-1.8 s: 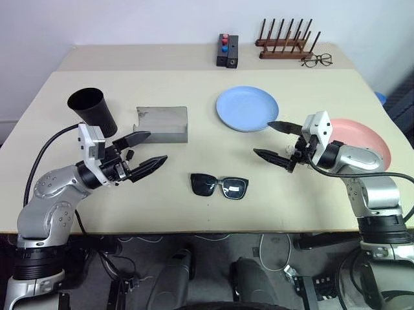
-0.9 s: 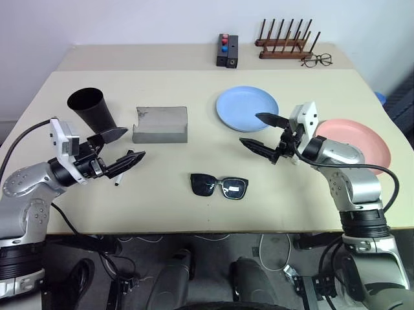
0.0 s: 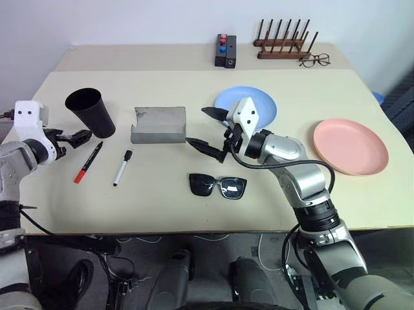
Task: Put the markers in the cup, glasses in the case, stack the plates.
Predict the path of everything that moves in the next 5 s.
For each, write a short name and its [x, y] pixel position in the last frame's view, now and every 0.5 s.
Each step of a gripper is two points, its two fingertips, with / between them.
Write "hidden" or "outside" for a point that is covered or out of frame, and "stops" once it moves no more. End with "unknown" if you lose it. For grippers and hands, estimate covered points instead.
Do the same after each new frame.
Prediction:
black marker with red cap: [89, 162] [89, 162] [86, 170] [76, 184] [64, 192] [60, 190] [62, 192] [89, 164] [97, 93] [68, 67] [67, 82]
left gripper: [86, 132]/[92, 133] [107, 148]/[113, 149] [98, 156]/[102, 157] [91, 169]/[95, 170] [84, 177]/[94, 181] [74, 175]/[94, 185] [75, 177]/[84, 183] [99, 148]/[102, 151] [99, 76]/[102, 79] [62, 48]/[66, 51] [61, 61]/[66, 63]
right gripper: [201, 109]/[185, 138] [206, 110]/[188, 138] [208, 110]/[191, 137] [209, 110]/[192, 138] [209, 112]/[192, 139] [210, 114]/[194, 141] [211, 115]/[195, 142] [214, 115]/[198, 142] [222, 105]/[205, 130] [226, 102]/[209, 126] [227, 103]/[210, 128]

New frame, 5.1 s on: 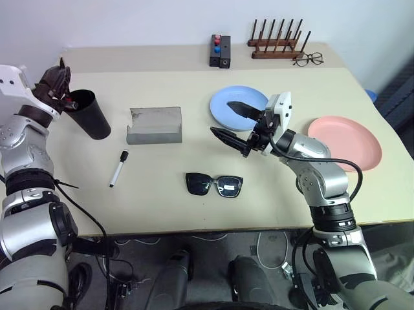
white marker with black cap: [118, 169] [119, 169] [120, 168] [120, 168] [120, 169] [126, 161] [104, 119] [64, 78] [64, 83] hidden hidden
left gripper: [63, 65]/[69, 67] [88, 98]/[94, 99] [113, 130]/[119, 131] [134, 148]/[138, 150] [134, 150]/[137, 153] [138, 144]/[141, 146] [108, 98]/[111, 100] [57, 52]/[62, 54] [55, 58]/[61, 60] [50, 67]/[73, 67] [94, 61]/[120, 73]

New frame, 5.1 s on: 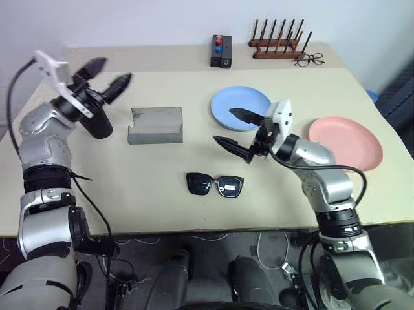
grey glasses case: [155, 126] [157, 125] [155, 130] [151, 138] [142, 178] stops
black sunglasses: [215, 185] [215, 185] [215, 185] [215, 185] [215, 185] [215, 185] [217, 185] [218, 186] [220, 186] [222, 182] [189, 158]
left gripper: [106, 59]/[131, 74] [148, 110]/[162, 127] [162, 137]/[169, 148] [157, 143]/[162, 150] [144, 189]/[148, 197] [151, 192]/[148, 207] [207, 150]/[204, 172] [221, 168]/[214, 186] [223, 180]/[221, 188] [224, 177]/[223, 182] [192, 151]/[191, 156]
right gripper: [229, 110]/[213, 136] [260, 117]/[242, 142] [268, 116]/[249, 140] [265, 115]/[246, 140] [260, 116]/[243, 141] [261, 115]/[243, 141] [272, 131]/[258, 157] [281, 136]/[264, 162] [283, 134]/[264, 159] [282, 131]/[262, 156] [280, 129]/[260, 154]

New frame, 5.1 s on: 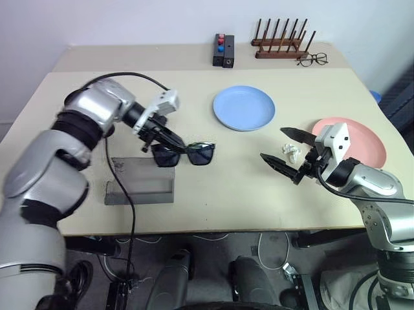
grey glasses case: [140, 181] [140, 181] [140, 182] [140, 186] [140, 189] [141, 190] [141, 191] [140, 195] [139, 199] stops
black sunglasses: [184, 154] [154, 170] [138, 185] [138, 195] [140, 196] [141, 196] [141, 196] [141, 196] hidden hidden hidden
left gripper: [186, 147]/[186, 152] [158, 163]/[157, 168] [143, 179]/[141, 185] [145, 189]/[143, 196] [152, 173]/[146, 194] [156, 142]/[155, 155] [151, 156]/[152, 160] [149, 172]/[149, 175] [147, 188]/[147, 191] [148, 193]/[147, 196] [152, 182]/[152, 186]
right gripper: [280, 129]/[260, 154] [276, 128]/[258, 153] [272, 126]/[255, 152] [273, 126]/[256, 152] [273, 125]/[255, 150] [265, 130]/[249, 157] [252, 143]/[241, 172] [247, 154]/[240, 186] [248, 154]/[240, 186] [248, 151]/[240, 182] [249, 145]/[240, 175]

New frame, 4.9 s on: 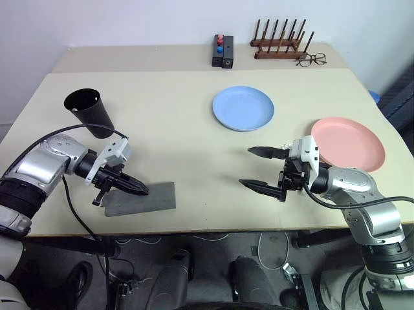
pink plate: [348, 145] [348, 145] [347, 144] [343, 137] [322, 100] [241, 94] [245, 107] stops
crumpled white paper: [291, 152] [291, 152] [291, 152] [291, 152] [291, 152] [291, 152] [291, 152] [294, 158] [297, 159] [293, 158] [291, 158]
left gripper: [149, 191]/[149, 194] [173, 129]/[171, 139] [180, 129]/[177, 147] [186, 125]/[185, 150] [180, 114]/[188, 140] [167, 120]/[184, 141] [180, 129]/[197, 150] [201, 138]/[215, 161] stops
right gripper: [247, 149]/[239, 180] [265, 117]/[248, 143] [308, 134]/[287, 155] [328, 146]/[309, 158] [309, 111]/[301, 114] [234, 107]/[229, 112] [272, 100]/[252, 118] [319, 143]/[296, 154] [308, 151]/[288, 161] [299, 158]/[289, 163] [293, 159]/[286, 165]

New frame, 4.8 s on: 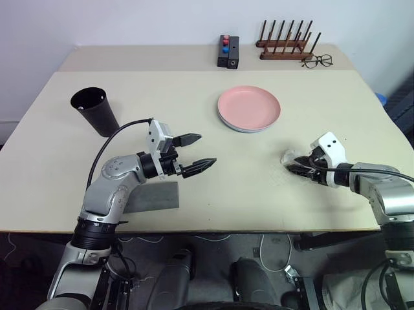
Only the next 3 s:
crumpled white paper: [291, 158] [292, 158] [293, 157] [287, 134] [263, 108] [241, 122] [241, 122]
left gripper: [202, 136]/[217, 159] [202, 135]/[217, 158] [202, 134]/[217, 158] [202, 133]/[218, 156] [197, 127]/[214, 149] [188, 124]/[207, 146] [189, 134]/[204, 158]
right gripper: [294, 160]/[286, 167] [291, 157]/[286, 162] [289, 155]/[285, 158] [282, 129]/[280, 132] [264, 96]/[257, 102] [266, 105]/[252, 117] [292, 125]/[280, 149]

